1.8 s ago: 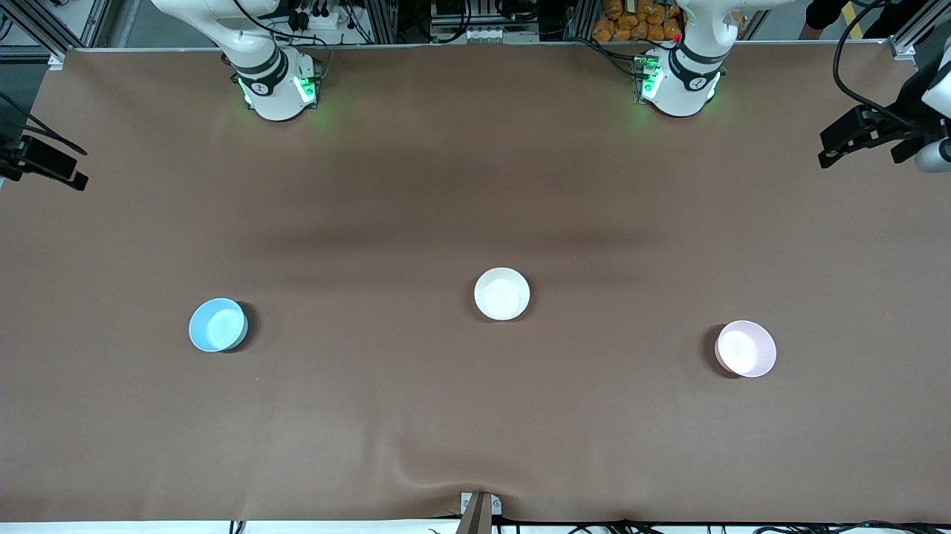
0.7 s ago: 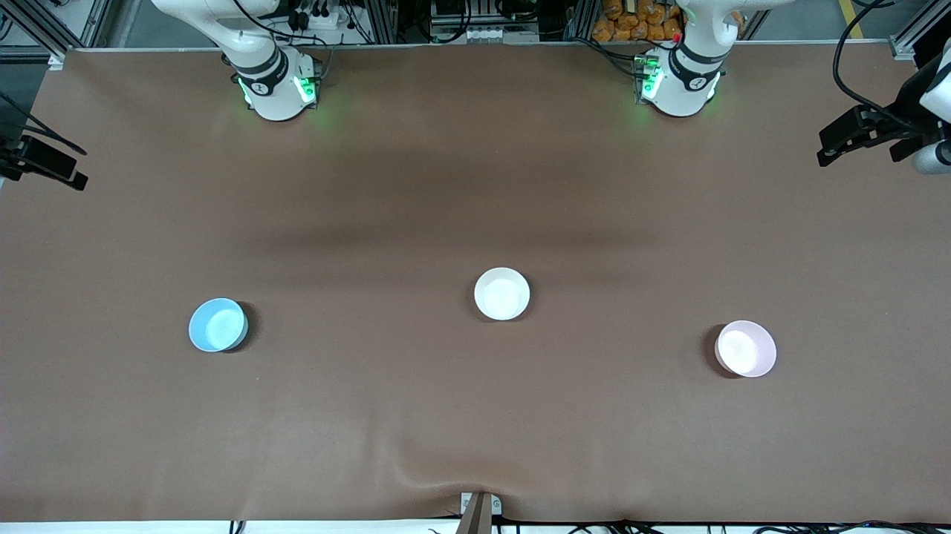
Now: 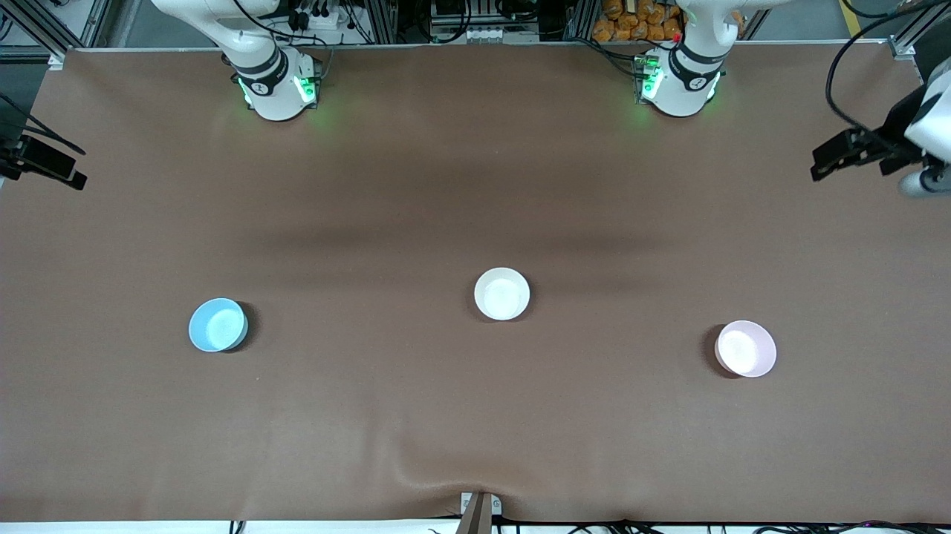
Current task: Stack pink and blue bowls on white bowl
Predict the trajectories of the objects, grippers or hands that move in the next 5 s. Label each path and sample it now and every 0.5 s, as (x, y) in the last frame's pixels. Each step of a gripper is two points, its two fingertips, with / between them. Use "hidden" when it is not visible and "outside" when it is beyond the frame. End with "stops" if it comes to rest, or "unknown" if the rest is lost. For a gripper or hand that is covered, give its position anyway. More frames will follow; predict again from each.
pink bowl: (746, 349) (746, 349) (746, 349) (746, 349) (746, 349) (746, 349) (746, 349) (751, 341) (729, 323) (643, 303) (551, 290)
robot's left gripper: (816, 175)/(879, 169) (782, 233)/(837, 228) (759, 270)/(806, 264) (759, 299)/(801, 291) (758, 325)/(796, 316) (754, 338)/(790, 329) (756, 342)/(770, 338) (773, 340)/(774, 339) (755, 323)/(757, 323) (675, 298)/(676, 298) (568, 283)/(570, 282)

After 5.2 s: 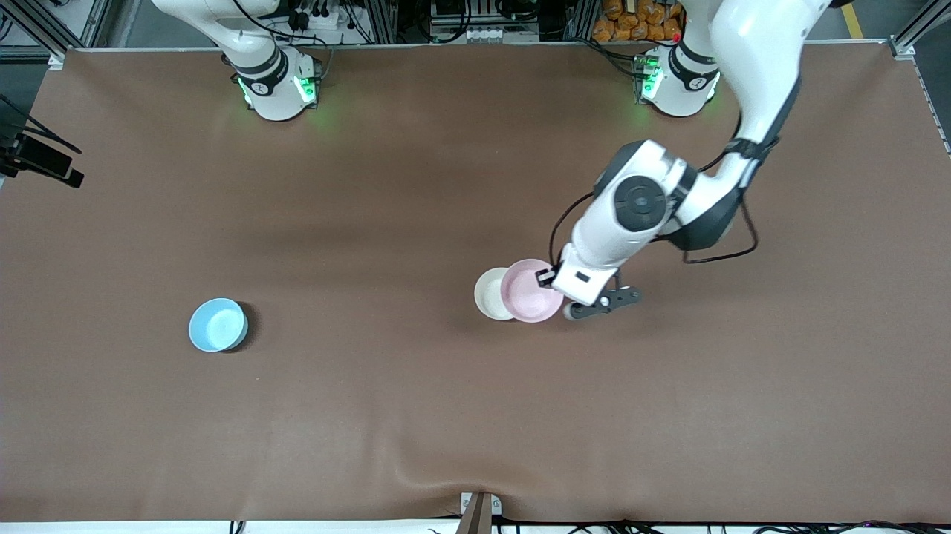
pink bowl: (532, 291) (510, 292) (500, 292) stops
robot's left gripper: (555, 284)/(557, 284) (530, 283)/(531, 282) (527, 286)/(528, 286) (514, 284)/(526, 280) (529, 290)/(569, 275) (608, 294)/(654, 278) (668, 284)/(717, 270) (713, 271)/(765, 257) (745, 257)/(800, 246) (777, 247)/(833, 239) (775, 245)/(831, 238)
robot's right gripper: (20, 172)/(79, 181) (21, 172)/(80, 181) (45, 191)/(101, 200) (69, 233)/(123, 242) (101, 257)/(153, 265) (159, 274)/(208, 277) (181, 289)/(227, 290) (182, 307)/(225, 302) (191, 319)/(232, 313) (181, 327)/(220, 316) (179, 335)/(216, 320)

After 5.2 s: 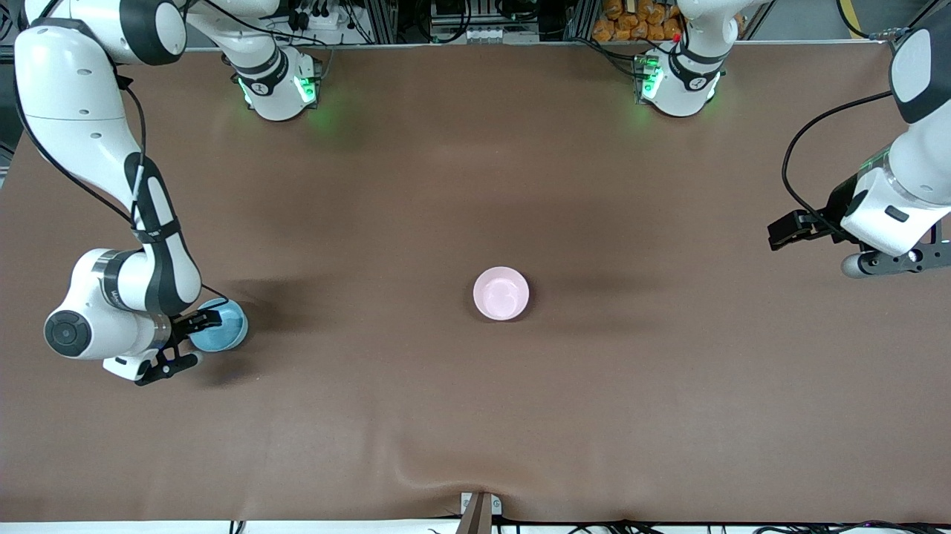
blue bowl: (218, 325) (259, 320) (300, 315) (344, 309) (423, 298) (456, 292) (482, 288) (493, 286) (499, 290) stops
robot's left gripper: (774, 245)/(831, 238) (777, 242)/(835, 234) (785, 242)/(843, 233) (782, 235)/(841, 228) (785, 230)/(845, 223) (779, 207)/(842, 200) (796, 196)/(859, 187) (803, 195)/(866, 185) (791, 194)/(853, 184) (784, 196)/(846, 186) (773, 198)/(835, 189)
robot's right gripper: (184, 334)/(216, 321) (207, 330)/(211, 329) (234, 329)/(235, 329) (325, 320)/(326, 319) (401, 303)/(402, 303) (436, 293)/(437, 293) (461, 284)/(462, 284) (473, 282)/(475, 282) (473, 283)/(477, 284) (461, 279)/(492, 284) (438, 291)/(476, 297)

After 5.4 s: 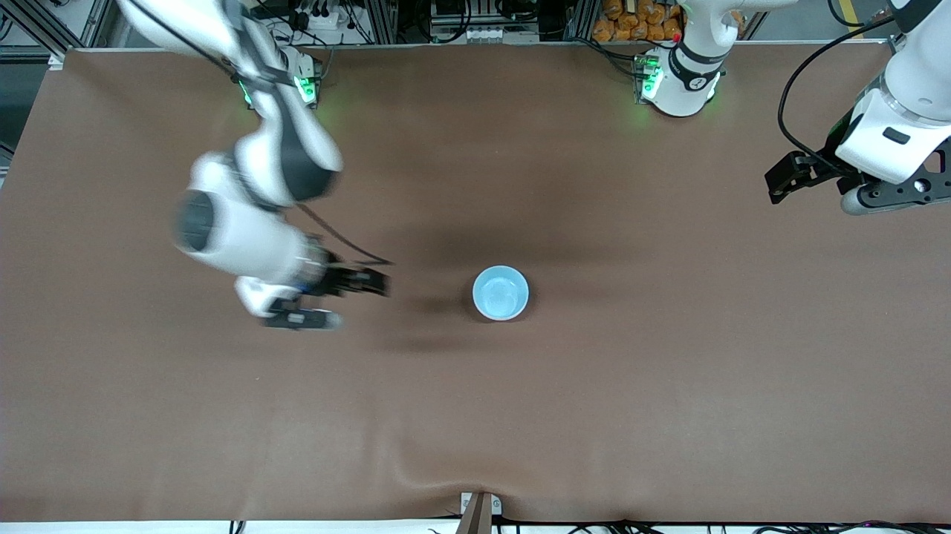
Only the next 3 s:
robot's right gripper: (341, 291)/(382, 290) (140, 257)/(189, 250) (111, 227)/(161, 224) (100, 208)/(155, 206) (79, 199)/(136, 198) (74, 198)/(132, 197) (69, 186)/(128, 185)

